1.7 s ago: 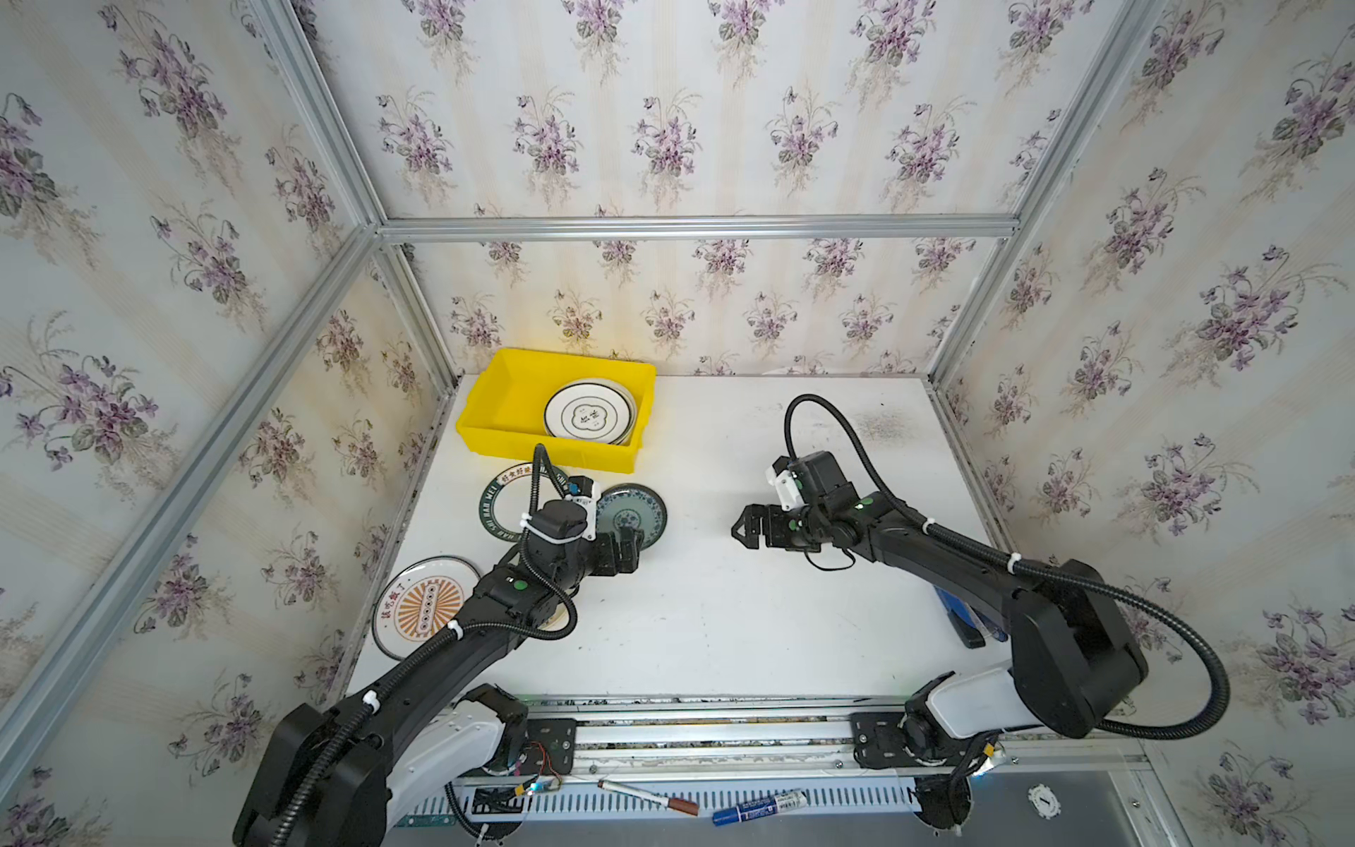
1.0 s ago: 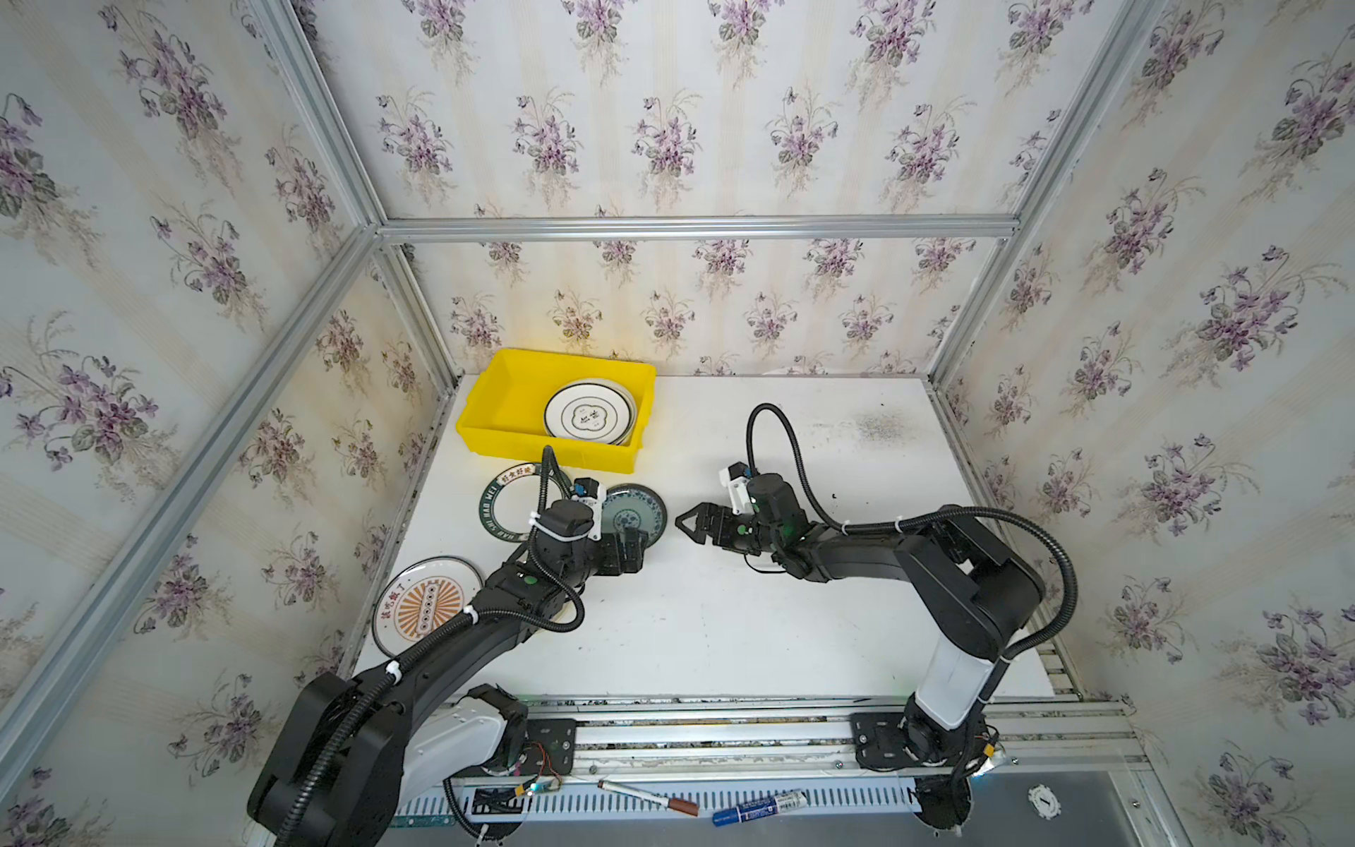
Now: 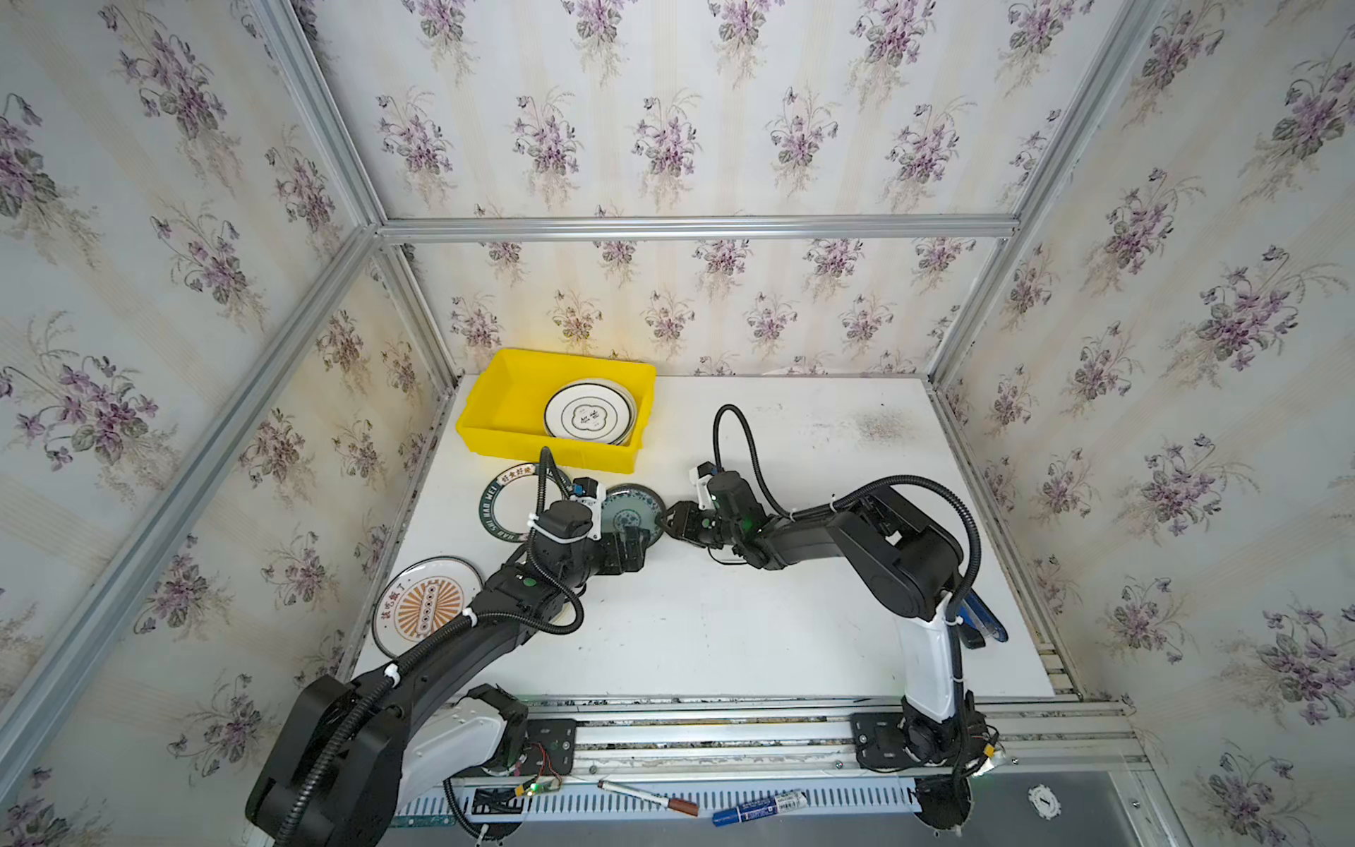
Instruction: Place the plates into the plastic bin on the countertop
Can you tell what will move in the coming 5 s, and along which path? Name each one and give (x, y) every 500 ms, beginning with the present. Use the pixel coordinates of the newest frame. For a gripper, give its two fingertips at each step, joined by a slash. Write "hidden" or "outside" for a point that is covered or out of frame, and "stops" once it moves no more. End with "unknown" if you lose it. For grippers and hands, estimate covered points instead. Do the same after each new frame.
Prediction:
small teal patterned plate: (629, 517) (629, 518) (648, 519) (672, 521) (676, 529) (668, 537) (663, 532) (665, 530) (658, 528) (644, 530) (634, 520)
robot's left gripper: (602, 536)/(648, 535) (599, 536)/(646, 534) (593, 538)/(640, 534) (591, 544)/(635, 536) (597, 546)/(639, 537) (608, 544)/(647, 538) (628, 540)/(637, 538) (634, 534)/(636, 534) (629, 530)/(632, 530) (616, 533)/(619, 532) (607, 527)/(610, 526)
robot's right gripper: (654, 519)/(668, 524) (656, 521)/(661, 523) (682, 523)/(685, 524) (708, 524)/(711, 526) (724, 530)/(728, 531) (704, 538)/(707, 539) (695, 534)/(699, 535) (696, 538)/(699, 539) (686, 537)/(696, 539) (664, 526)/(697, 530) (680, 520)/(719, 519)

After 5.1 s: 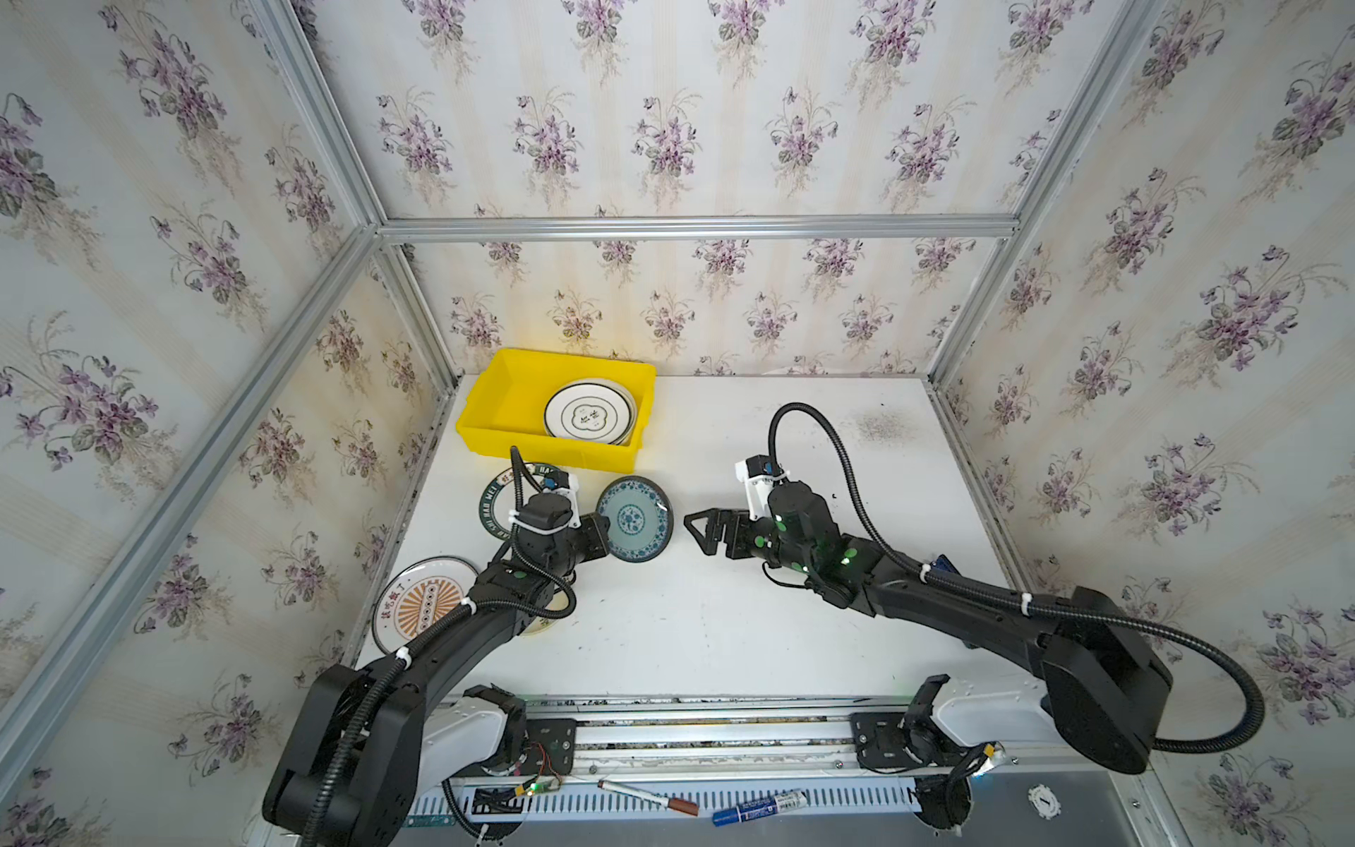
small teal patterned plate: (633, 519) (608, 466) (583, 412) (580, 404) (588, 418) stops
robot's left gripper: (606, 523)/(609, 522) (580, 450)/(583, 448) (551, 408)/(554, 406) (557, 411)/(560, 409) (554, 422)/(569, 411) (537, 414)/(578, 389) (530, 432)/(576, 407) (512, 516)/(562, 489) (478, 545)/(526, 511) (482, 539)/(523, 504) (494, 533)/(517, 507)
robot's right gripper: (685, 520)/(725, 518) (720, 529)/(762, 522) (752, 549)/(796, 540) (761, 556)/(806, 549) (765, 553)/(812, 549) (768, 557)/(814, 553) (771, 568)/(816, 562) (773, 587)/(814, 574) stops

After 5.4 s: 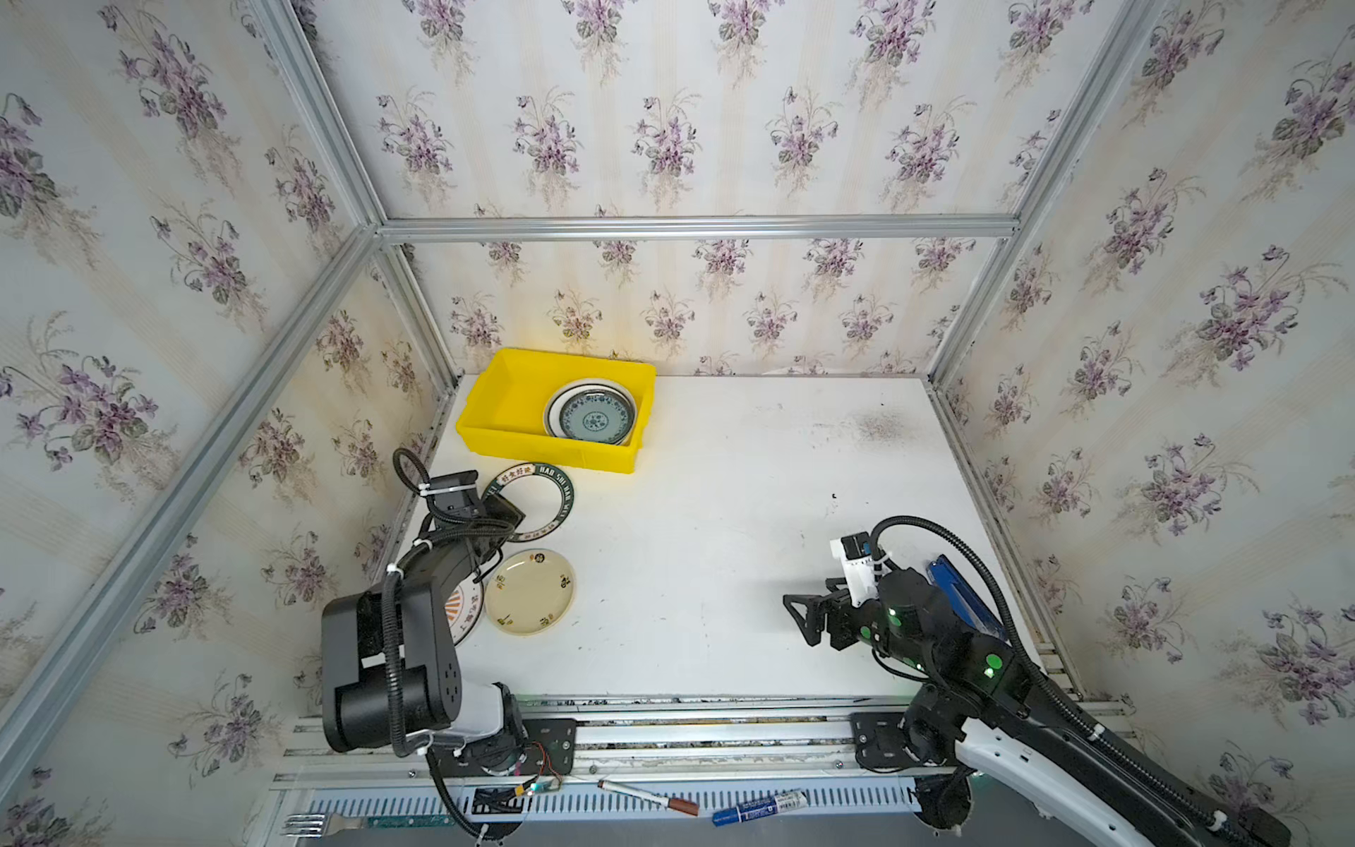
white plate with green lettered rim: (527, 502) (527, 502) (527, 502) (530, 500) (541, 498) (561, 501) (574, 502) (580, 497) (584, 500) (599, 504) (610, 489)
robot's left gripper: (497, 533)/(516, 510) (481, 541)/(501, 515) (487, 536)/(502, 513) (492, 525)/(502, 509) (497, 511)/(505, 497) (513, 500)/(518, 492) (531, 509)/(540, 497) (548, 493)/(550, 490) (549, 495)/(551, 493) (561, 494)/(563, 492) (569, 476)/(571, 474)

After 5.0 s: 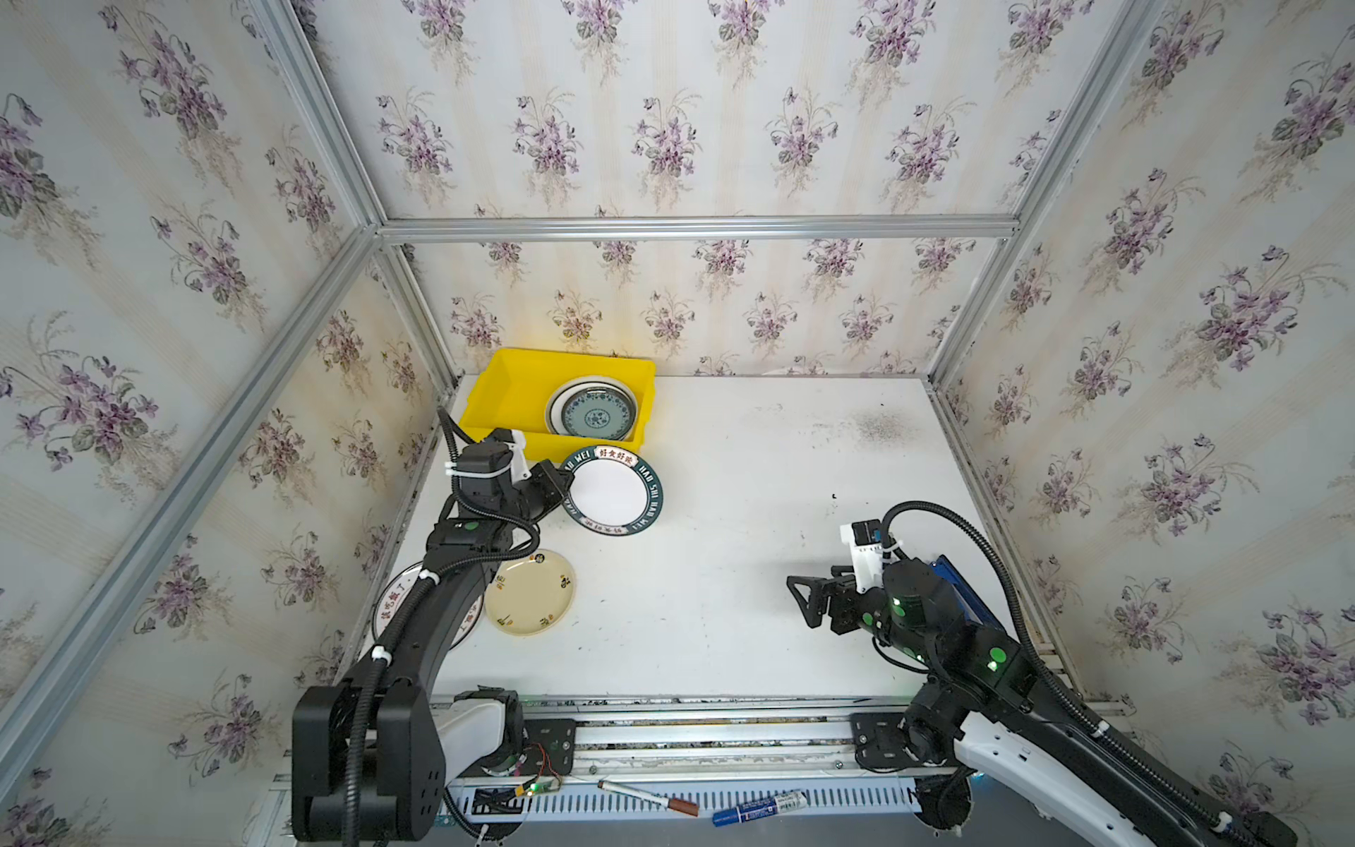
white plate with green lettered rim: (610, 489) (602, 429) (592, 396) (579, 403) (586, 407) stops
robot's left gripper: (569, 476)/(571, 474) (561, 415)/(564, 413) (554, 380)/(556, 378) (551, 391)/(554, 389) (558, 394)/(581, 386) (551, 394)/(599, 383) (538, 430)/(591, 418) (504, 546)/(558, 522) (508, 600)/(557, 567) (512, 627)/(556, 588) (508, 642)/(551, 601)
robot's right gripper: (788, 579)/(832, 570) (785, 566)/(831, 559) (791, 553)/(838, 551) (793, 544)/(843, 547) (788, 537)/(837, 540) (803, 532)/(851, 537) (796, 548)/(843, 550) (784, 563)/(826, 566) (789, 568)/(829, 570) (792, 577)/(834, 578) (793, 579)/(836, 578)

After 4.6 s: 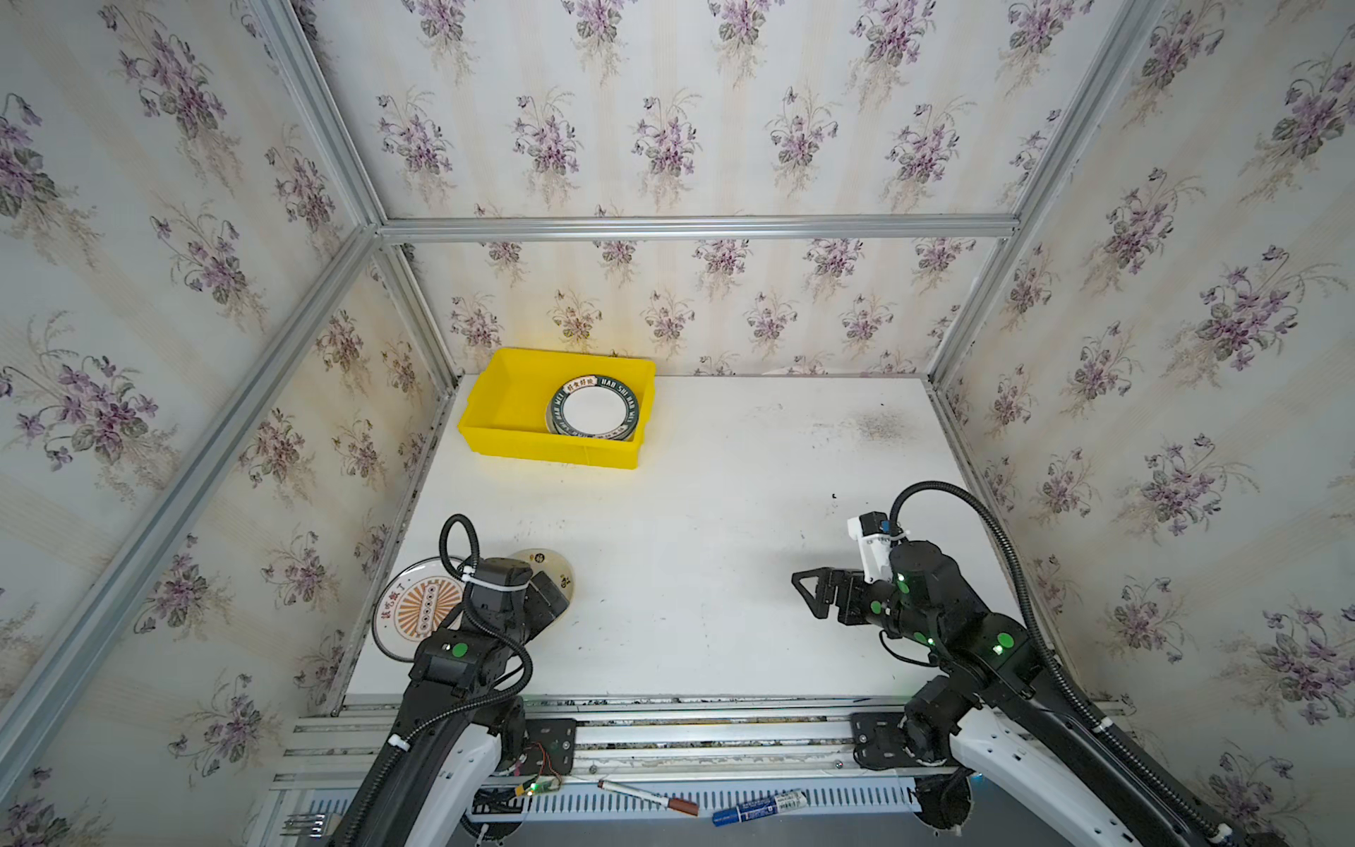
small beige plate: (529, 591) (529, 591) (531, 587) (549, 562) (566, 536) (575, 530) (583, 527) (589, 525) (594, 524) (602, 528) (616, 519)
robot's left gripper: (512, 630)/(556, 590) (506, 643)/(550, 601) (509, 632)/(552, 592) (529, 594)/(576, 564) (546, 573)/(586, 550) (540, 572)/(563, 550) (547, 558)/(559, 547) (555, 546)/(556, 546) (558, 542)/(559, 541) (565, 543)/(567, 541) (580, 532)/(581, 531)
robot's right gripper: (793, 578)/(835, 579) (794, 579)/(837, 578) (796, 576)/(840, 574) (803, 575)/(849, 576) stops

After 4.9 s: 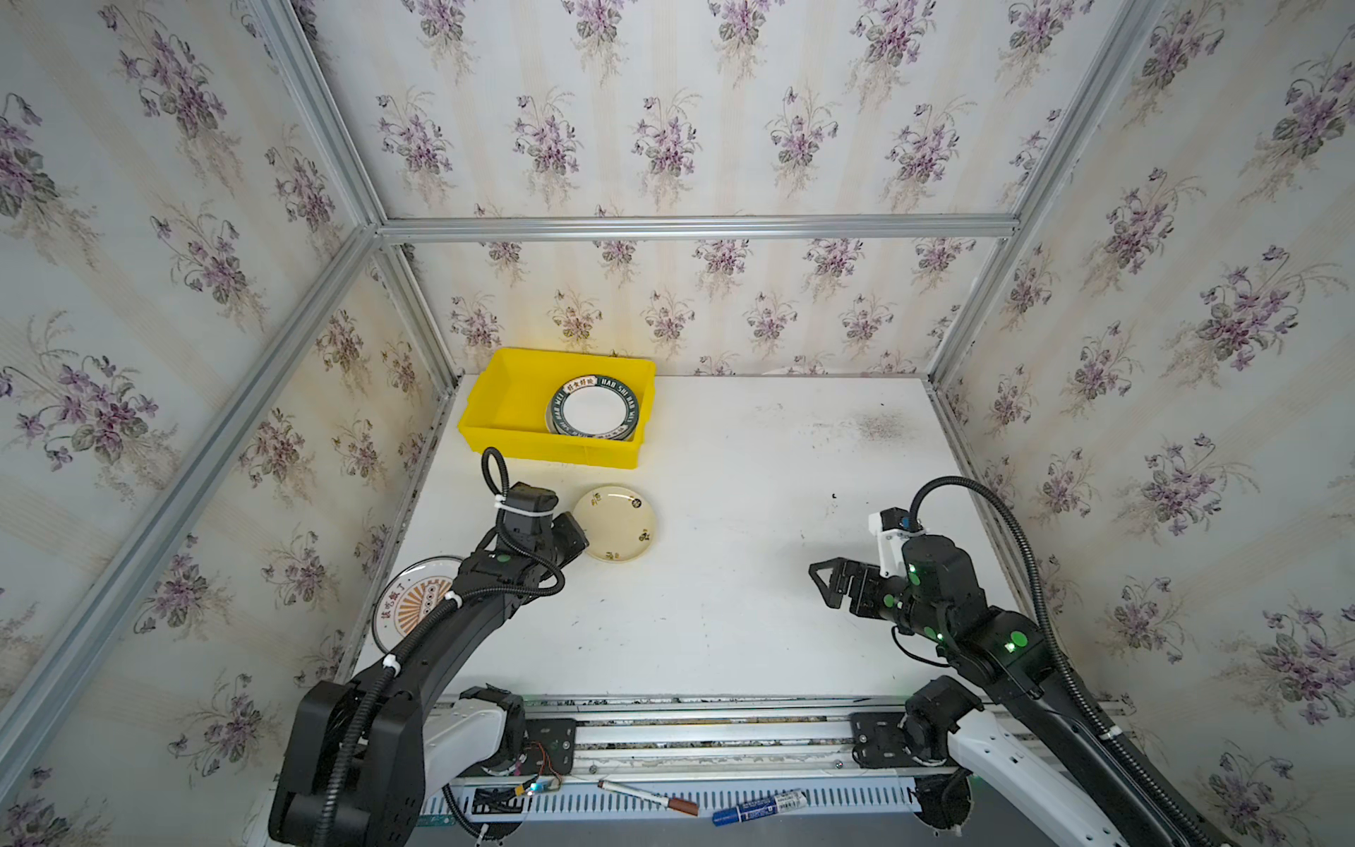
small beige plate: (612, 523) (633, 502) (641, 452) (603, 396) (591, 395) (593, 407) stops
robot's left gripper: (576, 536)/(578, 535) (595, 514)/(597, 513) (602, 468)/(604, 467) (569, 395)/(571, 394) (557, 382)/(559, 381) (534, 402)/(578, 382) (503, 431)/(552, 405) (455, 550)/(498, 508) (453, 595)/(493, 550) (469, 605)/(510, 563) (494, 587)/(534, 550)
robot's right gripper: (810, 569)/(855, 577) (802, 557)/(842, 566) (793, 543)/(831, 551) (813, 542)/(854, 550) (819, 544)/(864, 555) (822, 542)/(867, 555) (828, 545)/(872, 558) (829, 565)/(875, 570) stops

